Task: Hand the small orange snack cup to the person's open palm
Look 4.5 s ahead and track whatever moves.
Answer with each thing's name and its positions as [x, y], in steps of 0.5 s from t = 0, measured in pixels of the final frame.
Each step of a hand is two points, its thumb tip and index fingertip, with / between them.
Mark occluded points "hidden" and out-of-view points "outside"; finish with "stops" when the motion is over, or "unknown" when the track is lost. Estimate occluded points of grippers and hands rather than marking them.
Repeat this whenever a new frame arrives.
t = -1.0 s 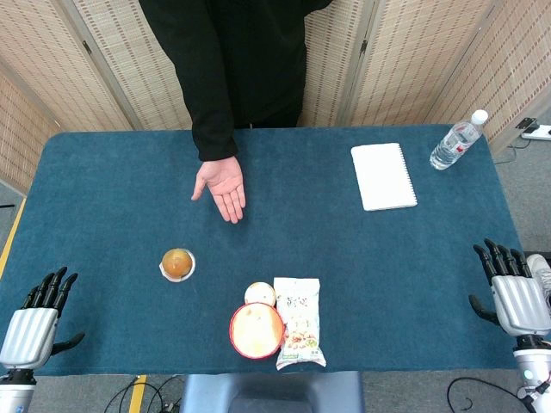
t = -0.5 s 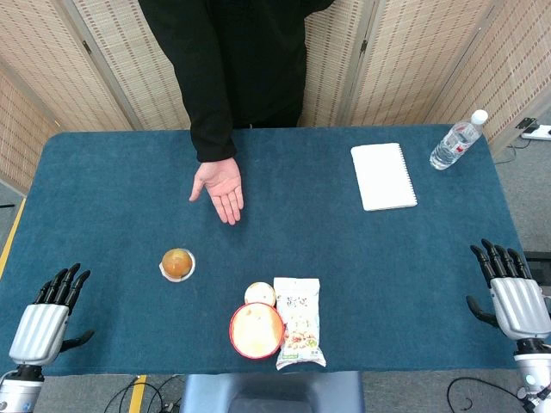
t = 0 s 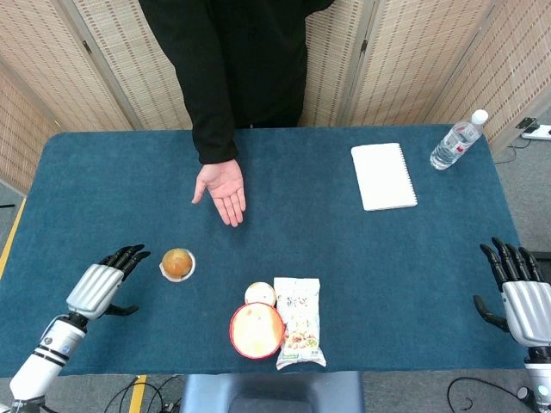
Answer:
small orange snack cup: [177, 265] [177, 265] [177, 265] [176, 266] [171, 262] [197, 234] [219, 218] [219, 208] [225, 206] [228, 204]
left robot hand: [138, 308]/[149, 253] [160, 288]/[175, 242] [175, 281]/[187, 248] [179, 279]/[185, 251] [175, 276]/[179, 246] [202, 248]/[205, 217] [223, 233]/[229, 200] [222, 223]/[230, 187] [226, 227]/[240, 177] [210, 254]/[228, 195]
right robot hand: [475, 296]/[481, 245] [491, 297]/[502, 244] [499, 296]/[514, 244] [502, 299]/[518, 246] [494, 304]/[505, 250] [493, 304]/[503, 250] [496, 302]/[506, 248] [495, 299]/[506, 246] [496, 302]/[508, 249] [493, 303]/[503, 250]
person's hand: [194, 202]/[227, 224] [208, 205]/[228, 225] [203, 204]/[229, 225] [192, 201]/[228, 225] [185, 203]/[220, 227] [180, 204]/[214, 230] [183, 204]/[214, 232] [183, 205]/[215, 233] [190, 206]/[221, 232] [194, 205]/[225, 230]

